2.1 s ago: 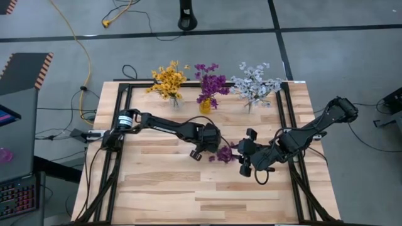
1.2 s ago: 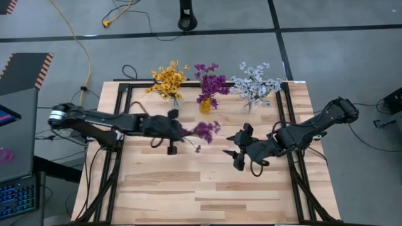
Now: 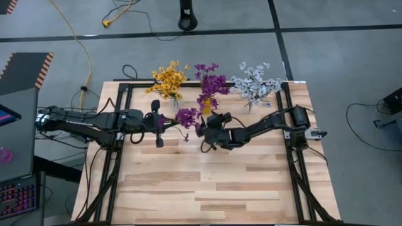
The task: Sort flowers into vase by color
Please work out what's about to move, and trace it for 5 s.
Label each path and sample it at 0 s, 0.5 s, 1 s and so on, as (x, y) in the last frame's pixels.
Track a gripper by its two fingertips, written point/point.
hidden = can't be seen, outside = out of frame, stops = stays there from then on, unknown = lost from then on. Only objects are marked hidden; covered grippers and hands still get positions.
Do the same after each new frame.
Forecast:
purple flower sprig: (180, 121) (180, 120) (180, 119) (180, 119) (180, 119) (180, 119) (180, 119) (180, 118) (172, 107) (158, 96) (166, 98)
yellow glass vase: (205, 105) (205, 105) (205, 105) (205, 105) (205, 105) (205, 105) (205, 105) (205, 106) (203, 112) stops
robot's left gripper: (178, 122)/(178, 122) (178, 119)/(178, 119) (178, 119)/(178, 119) (178, 119)/(178, 119) (178, 119)/(178, 119) (178, 119)/(178, 119) (178, 119)/(178, 119) (178, 119)/(178, 119) (180, 109)/(180, 109) (175, 98)/(175, 98) (181, 100)/(181, 100)
robot's right gripper: (202, 116)/(211, 111) (202, 106)/(212, 103) (203, 101)/(212, 98) (201, 99)/(211, 96) (201, 98)/(210, 95) (201, 98)/(210, 95) (202, 98)/(208, 96) (200, 100)/(206, 97) (198, 106)/(203, 103) stops

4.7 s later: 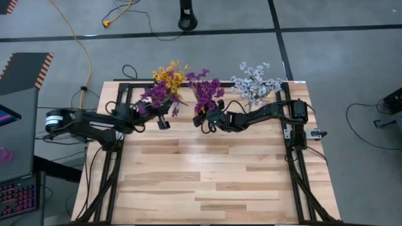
purple flower sprig: (160, 95) (170, 99) (172, 99) (175, 100) (180, 102) (188, 103) (187, 103) (188, 103) (190, 100) (191, 98) (191, 96)
robot's left gripper: (174, 98)/(174, 98) (186, 100)/(186, 100) (188, 100)/(188, 101) (189, 102)/(189, 102) (191, 104)/(191, 104) (194, 108)/(194, 108) (192, 106)/(193, 108) (192, 105)/(195, 112) (185, 104)/(189, 113) (179, 106)/(182, 115) (172, 109)/(175, 118)

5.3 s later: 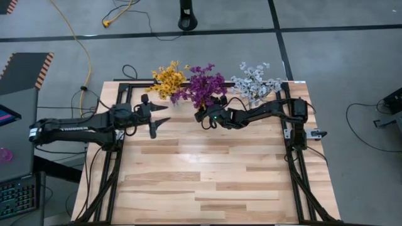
robot's left gripper: (168, 108)/(171, 117) (165, 108)/(167, 118) (163, 108)/(165, 117) (151, 108)/(154, 117) (157, 118)/(157, 119) (160, 125)/(160, 125) stops
robot's right gripper: (198, 103)/(206, 99) (202, 106)/(210, 101) (206, 115)/(213, 109) (226, 119)/(229, 112) (245, 117)/(245, 117) (243, 130)/(243, 130) (248, 132)/(248, 132) (250, 132)/(250, 132) (250, 131)/(250, 131) (250, 129)/(250, 128) (250, 128)/(250, 127)

